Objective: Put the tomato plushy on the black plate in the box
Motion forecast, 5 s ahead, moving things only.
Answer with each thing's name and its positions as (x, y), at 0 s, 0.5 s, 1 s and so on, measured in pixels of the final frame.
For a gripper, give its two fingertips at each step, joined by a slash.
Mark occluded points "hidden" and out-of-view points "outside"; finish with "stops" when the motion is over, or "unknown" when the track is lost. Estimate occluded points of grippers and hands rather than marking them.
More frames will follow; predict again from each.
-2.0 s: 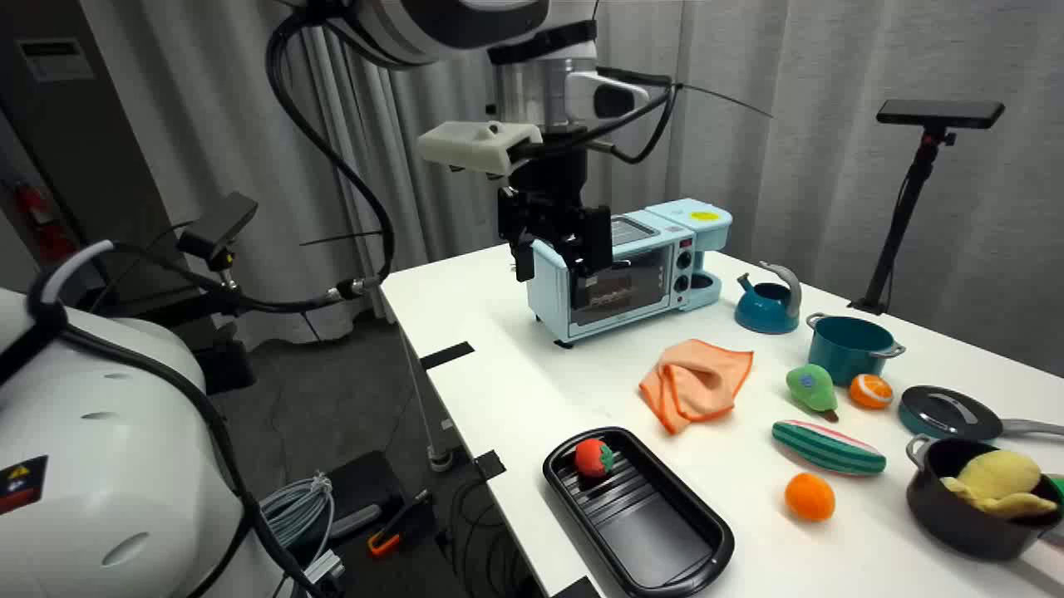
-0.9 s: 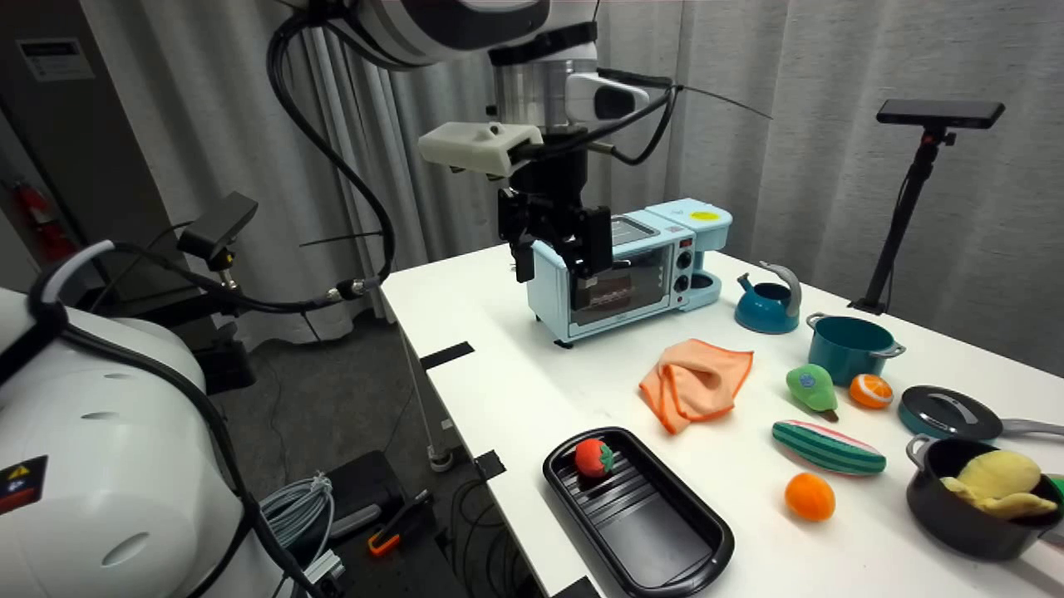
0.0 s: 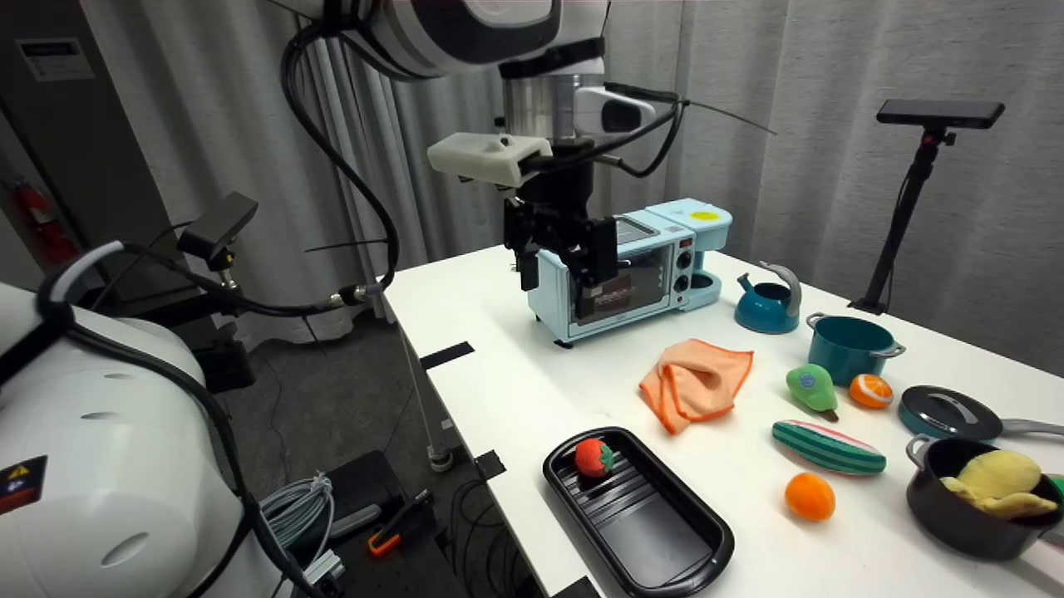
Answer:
red tomato plushy: (593, 457) (593, 457) (593, 457) (593, 457) (593, 457) (593, 457) (598, 468) (606, 468) (649, 407) (693, 344) (736, 300)
gripper: (585, 314)/(534, 290) (612, 337)/(561, 311) (638, 367)/(588, 339) (643, 408)/(596, 378) (635, 447)/(591, 413) (634, 473)/(591, 438) (623, 489)/(587, 457) (613, 483)/(600, 471) (651, 428)/(641, 422) (703, 349)/(692, 343) (747, 307)/(737, 303)

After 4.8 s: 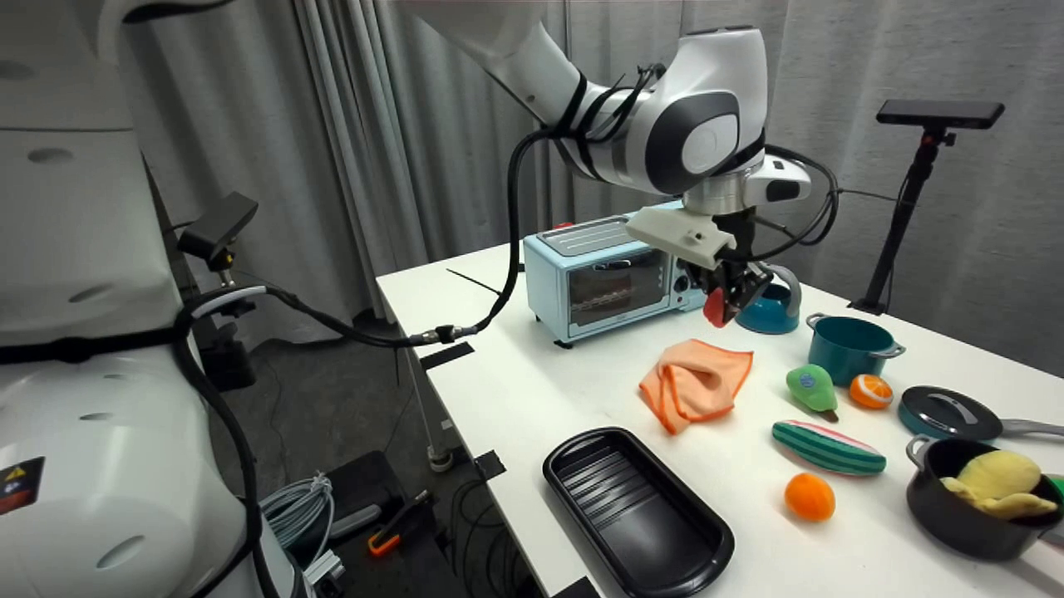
red tomato plushy: (720, 307) (761, 291) (803, 292) (810, 287) (825, 284) (890, 299) (955, 313) hidden hidden hidden hidden
gripper: (729, 319)/(719, 314) (773, 300)/(763, 295) (818, 301)/(807, 297) (831, 299)/(821, 295) (833, 289)/(823, 286) (834, 300)/(825, 297) (889, 320)/(877, 319) outside outside outside outside

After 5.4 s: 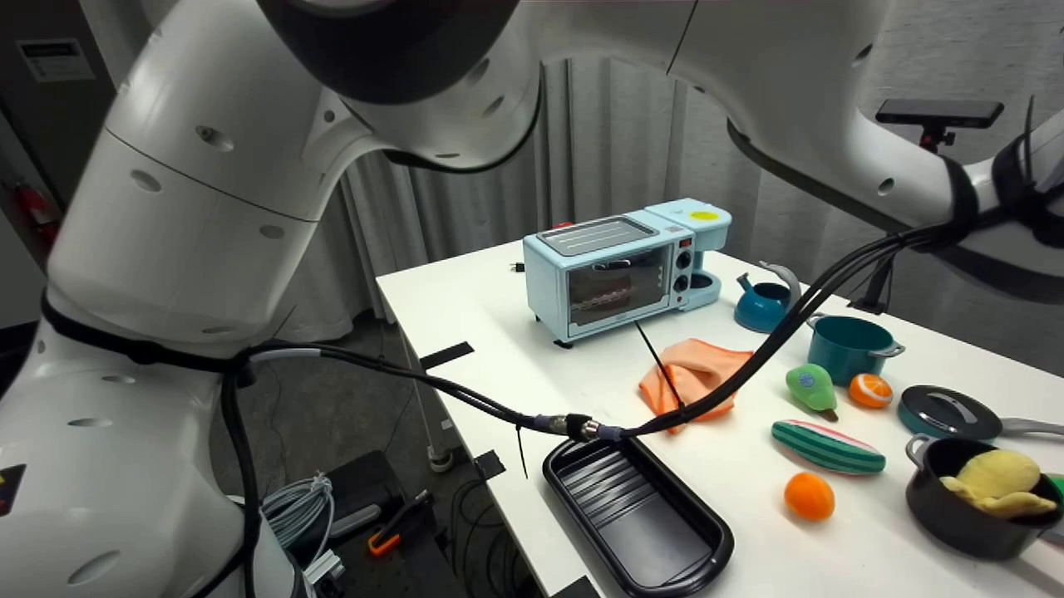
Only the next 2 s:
gripper: outside outside outside outside outside/(1032, 249)

